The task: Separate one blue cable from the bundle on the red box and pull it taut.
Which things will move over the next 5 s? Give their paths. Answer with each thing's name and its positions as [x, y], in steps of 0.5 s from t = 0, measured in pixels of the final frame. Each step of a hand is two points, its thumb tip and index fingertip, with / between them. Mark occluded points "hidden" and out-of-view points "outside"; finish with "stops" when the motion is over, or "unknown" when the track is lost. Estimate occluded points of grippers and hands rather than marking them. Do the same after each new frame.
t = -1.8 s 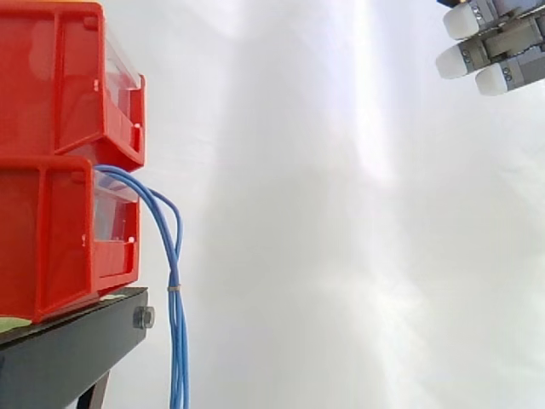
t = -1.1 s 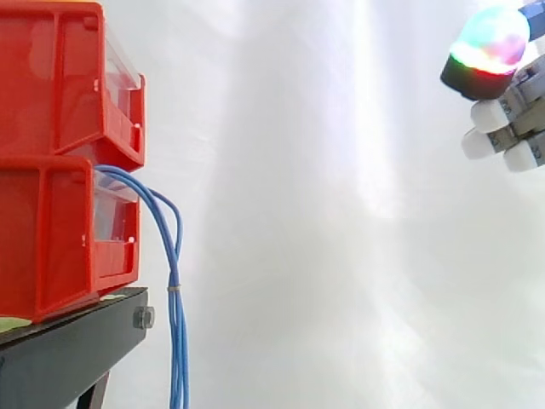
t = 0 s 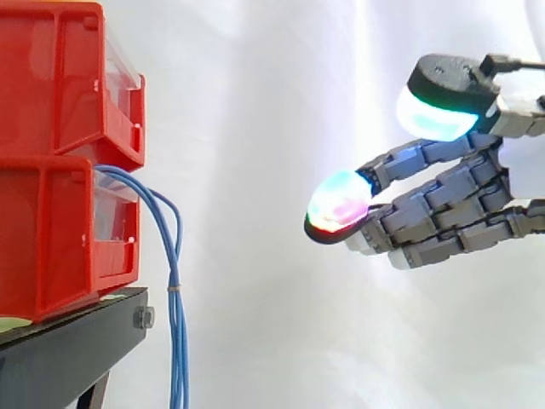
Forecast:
single blue cable: [171, 264] [171, 264] [171, 264] [171, 264] [171, 264] [171, 264] [171, 264] [171, 264] [171, 264] [176, 262] [190, 256]
blue cable bundle with tie: [172, 266] [172, 266] [172, 266] [172, 266] [172, 266] [172, 266] [172, 266] [171, 266] [171, 266] [175, 264] [186, 259]
robot hand with glowing fingertips: [413, 116]/[322, 213] [375, 189]/[283, 274] [336, 243]/[247, 316] [298, 284]/[212, 346] [270, 304]/[188, 368] [258, 303]/[180, 368] [255, 300]/[178, 355] [244, 296]/[164, 342] [241, 337]/[158, 373] [242, 316]/[149, 356] [247, 293]/[160, 340]

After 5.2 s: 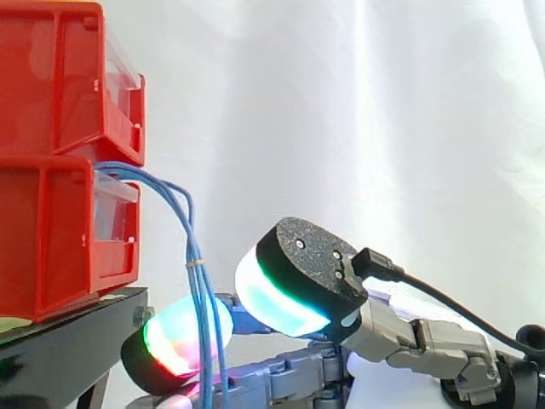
single blue cable: [196, 254] [202, 251] [232, 237] [244, 235] [248, 238] [253, 237] [260, 225] [270, 222] stops
blue cable bundle with tie: [191, 256] [195, 254] [218, 237] [227, 236] [231, 239] [237, 240] [245, 233] stops
robot hand with glowing fingertips: [250, 285]/[166, 336] [251, 277]/[172, 325] [260, 208]/[187, 262] [244, 219]/[198, 258] [245, 228]/[207, 265] [250, 231]/[220, 269] [253, 218]/[228, 253] [258, 215]/[235, 246] [259, 212]/[239, 245] [262, 217]/[238, 244] [258, 190]/[241, 239]

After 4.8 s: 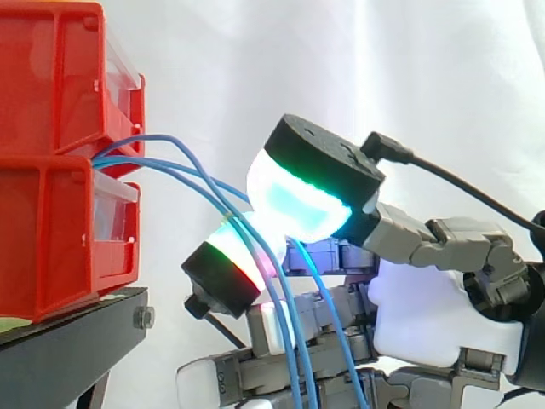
single blue cable: [272, 221] [273, 220] [286, 225] [300, 230] [311, 218] [318, 210] [322, 224] [324, 230] [324, 229] [313, 223] [307, 239]
blue cable bundle with tie: [244, 235] [244, 236] [247, 239] [250, 242] [202, 254] [158, 266] [169, 266] [177, 265] [178, 264] [180, 263] [184, 263]
robot hand with glowing fingertips: [261, 193]/[240, 239] [254, 185]/[242, 238] [260, 190]/[251, 241] [267, 196]/[260, 245] [273, 182]/[267, 229] [283, 176]/[278, 220] [300, 199]/[299, 239] [307, 211]/[308, 249] [308, 209]/[308, 248] [310, 209]/[308, 244] [320, 234]/[318, 267]

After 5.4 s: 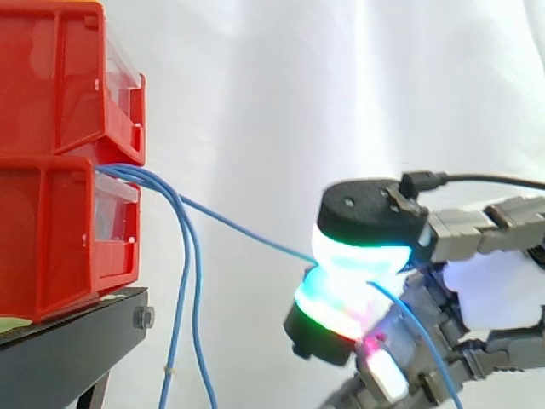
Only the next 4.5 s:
single blue cable: [304, 256] [345, 210] [354, 171] stops
blue cable bundle with tie: [186, 264] [191, 260] [198, 258] stops
robot hand with glowing fingertips: [329, 258]/[327, 290] [422, 203]/[412, 235] [426, 153]/[417, 187] stops

